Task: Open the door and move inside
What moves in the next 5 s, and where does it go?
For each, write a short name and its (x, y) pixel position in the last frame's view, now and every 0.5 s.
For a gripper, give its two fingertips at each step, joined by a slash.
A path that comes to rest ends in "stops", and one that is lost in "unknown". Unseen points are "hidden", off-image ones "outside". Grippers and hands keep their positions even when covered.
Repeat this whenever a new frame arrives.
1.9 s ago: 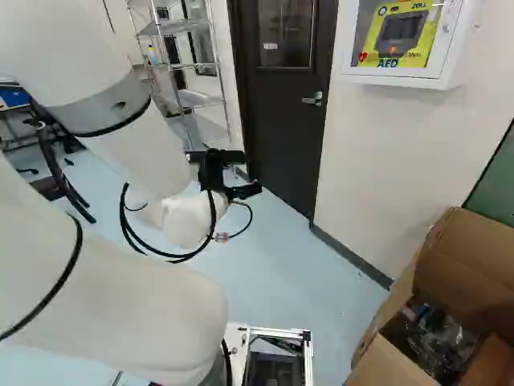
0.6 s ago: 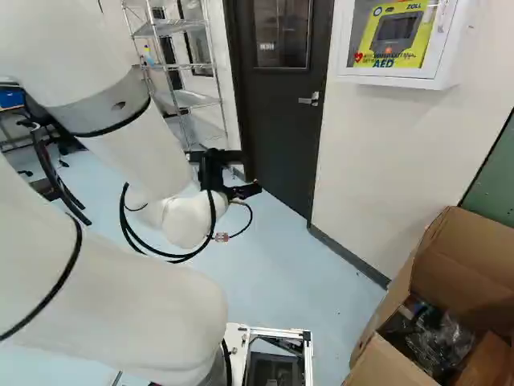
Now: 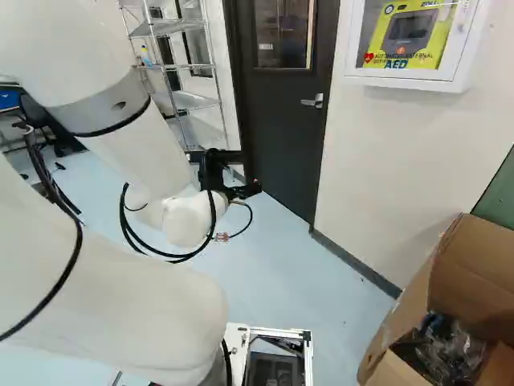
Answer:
black door with window and lever handle: (284, 99) (288, 101) (293, 104) (294, 108) (277, 111) (260, 114) (239, 116) (217, 119) (200, 121) stops
black robot gripper: (257, 183)/(207, 179) (257, 183)/(207, 179) (257, 183)/(207, 179) (257, 183)/(207, 179) (257, 183)/(207, 179) (257, 183)/(207, 179) (257, 183)/(207, 179) (257, 183)/(207, 179) (257, 182)/(207, 178) (256, 178)/(207, 175) (256, 164)/(208, 161)

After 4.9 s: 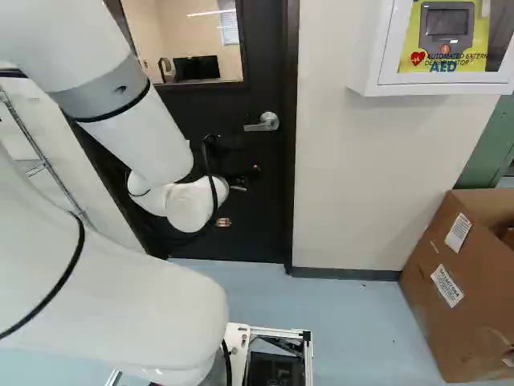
black robot gripper: (256, 167)/(208, 164) (255, 153)/(208, 150) (254, 139)/(209, 137) (252, 127)/(208, 125) (251, 117)/(208, 115) (249, 106)/(207, 105) (251, 105)/(210, 104) (250, 114)/(210, 113) (249, 124)/(210, 122) (249, 133)/(211, 130) (250, 140)/(213, 138)

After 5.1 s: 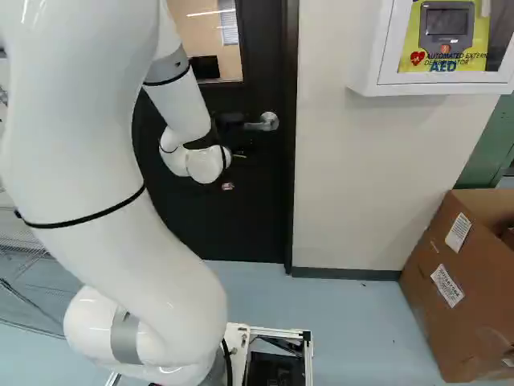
black robot gripper: (250, 142)/(214, 139) (251, 146)/(213, 143) (252, 142)/(211, 139) (251, 132)/(209, 129) (251, 123)/(207, 120) (251, 114)/(206, 112) (252, 107)/(208, 105) (255, 106)/(212, 103) (257, 114)/(215, 110) (258, 122)/(218, 118) (258, 130)/(220, 126)

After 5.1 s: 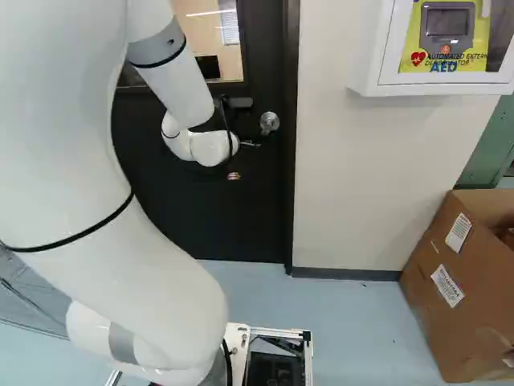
black robot gripper: (259, 132)/(220, 127) (259, 138)/(222, 132) (260, 138)/(224, 131) (262, 138)/(229, 130) (264, 137)/(232, 129) (265, 135)/(234, 127) (263, 133)/(233, 125) (255, 130)/(226, 125) (248, 128)/(220, 125) (242, 127)/(215, 125) (240, 126)/(213, 125)

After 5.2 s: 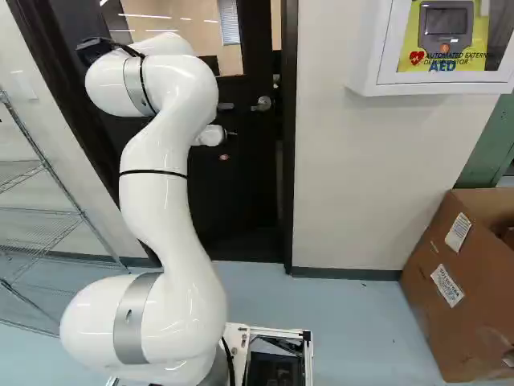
black robot gripper: (239, 126)/(212, 125) (237, 127)/(209, 126) (235, 128)/(206, 127) (234, 130)/(203, 128) (233, 132)/(200, 130) (233, 135)/(199, 133) (234, 138)/(197, 137) (236, 145)/(196, 143) stops

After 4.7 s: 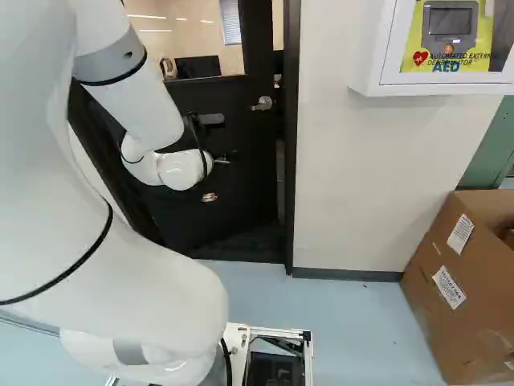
black door with window and lever handle: (201, 114) (200, 116) (199, 119) (199, 123) (199, 128) (200, 132) (202, 136) stops

